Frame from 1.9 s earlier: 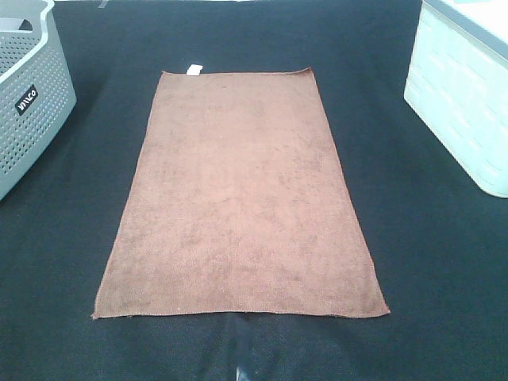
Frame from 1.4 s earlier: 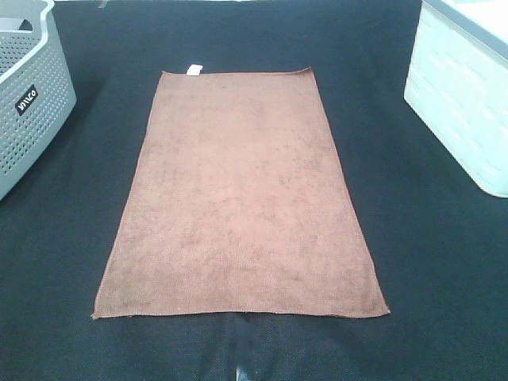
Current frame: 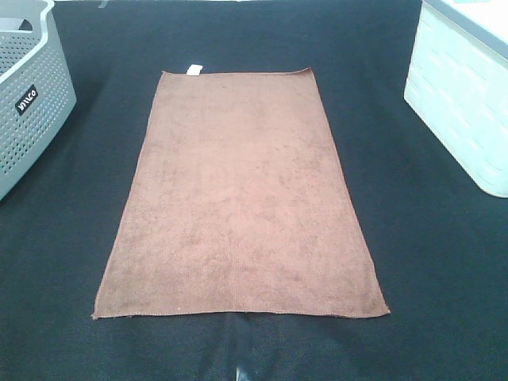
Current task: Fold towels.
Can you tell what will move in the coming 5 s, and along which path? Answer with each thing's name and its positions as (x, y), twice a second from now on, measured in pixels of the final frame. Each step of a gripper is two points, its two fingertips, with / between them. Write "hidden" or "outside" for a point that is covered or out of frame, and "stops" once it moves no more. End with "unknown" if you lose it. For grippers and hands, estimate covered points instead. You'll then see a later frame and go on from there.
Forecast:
left gripper: outside outside outside outside outside outside (40, 251)/(16, 275) (111, 265)/(69, 290) (118, 269)/(91, 287) (126, 272)/(112, 284) (120, 283)/(114, 292)
right gripper: outside outside outside outside outside outside (441, 262)/(492, 280) (384, 269)/(436, 286) (366, 275)/(400, 288) (348, 281)/(364, 290) (346, 293)/(352, 300)

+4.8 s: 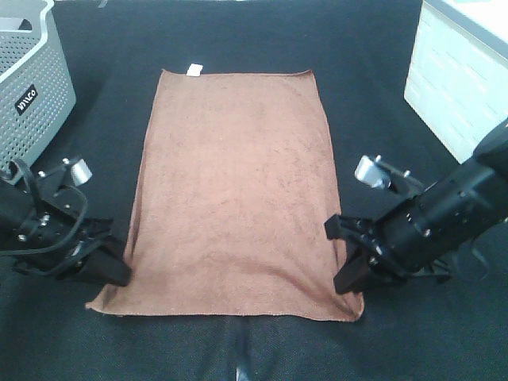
brown towel: (236, 203) (233, 223) (230, 242) (226, 185) (225, 167) (227, 152) (229, 140) (229, 147) stops
left gripper: (130, 275)/(125, 283) (104, 296)/(99, 306) (78, 317)/(73, 329) (89, 184)/(85, 194) (120, 113)/(116, 120) (139, 99)/(134, 105) (154, 92)/(150, 96) (157, 103)/(145, 106) (153, 116)/(130, 122) (147, 129)/(112, 141) (144, 153)/(105, 170)
right gripper: (337, 285)/(342, 291) (361, 305)/(366, 314) (385, 325)/(391, 336) (346, 183)/(351, 190) (306, 111)/(311, 117) (303, 94)/(308, 99) (300, 84)/(306, 87) (294, 93)/(310, 95) (300, 112)/(330, 114) (311, 133)/(353, 137) (316, 157)/(357, 166)

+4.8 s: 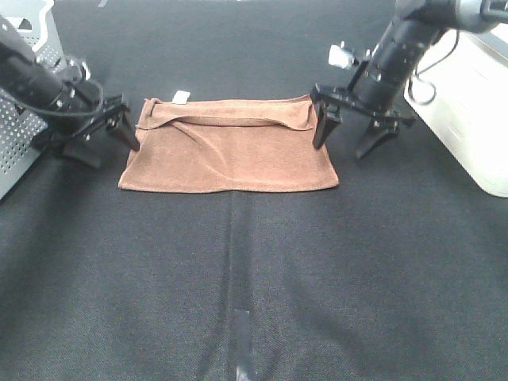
brown towel: (229, 148) (229, 148) (227, 148) (224, 151) (221, 175) (216, 146) (217, 141) (217, 141) (215, 140) (201, 133) (186, 126)
left gripper: (138, 148)/(98, 167) (152, 160)/(114, 175) (151, 169)/(130, 177) (128, 190)/(123, 192) (109, 210)/(103, 213) (107, 143)/(102, 146) (126, 129)/(118, 133) (136, 132)/(110, 141) (150, 127)/(109, 145) (136, 107)/(109, 118) (123, 86)/(109, 91)
right gripper: (317, 148)/(358, 157) (315, 171)/(353, 178) (315, 174)/(325, 173) (320, 166)/(326, 166) (333, 197)/(341, 197) (324, 144)/(330, 145) (308, 132)/(319, 134) (297, 131)/(337, 141) (301, 125)/(349, 132) (302, 123)/(351, 131) (304, 121)/(353, 130)

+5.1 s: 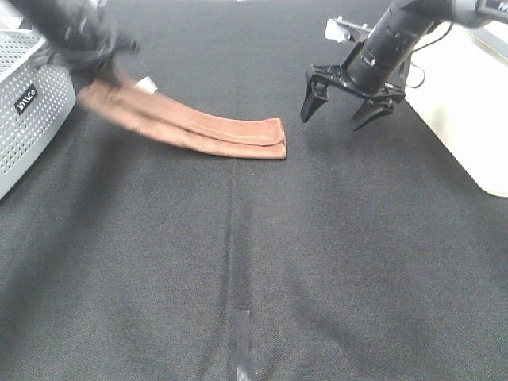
brown towel: (183, 125) (213, 129) (240, 133) (247, 136) stops
left gripper: (119, 80)/(109, 84) (197, 86)/(185, 91) (258, 82)/(237, 93) (233, 22)/(196, 51) (189, 6)/(156, 37) (191, 14)/(156, 43) (187, 13)/(149, 37) outside outside outside outside
right gripper: (304, 121)/(353, 129) (308, 104)/(360, 112) (305, 91)/(358, 101) (272, 70)/(322, 88) (222, 79)/(258, 113) (253, 100)/(288, 128) (294, 69)/(338, 91) (322, 32)/(375, 48) outside outside outside

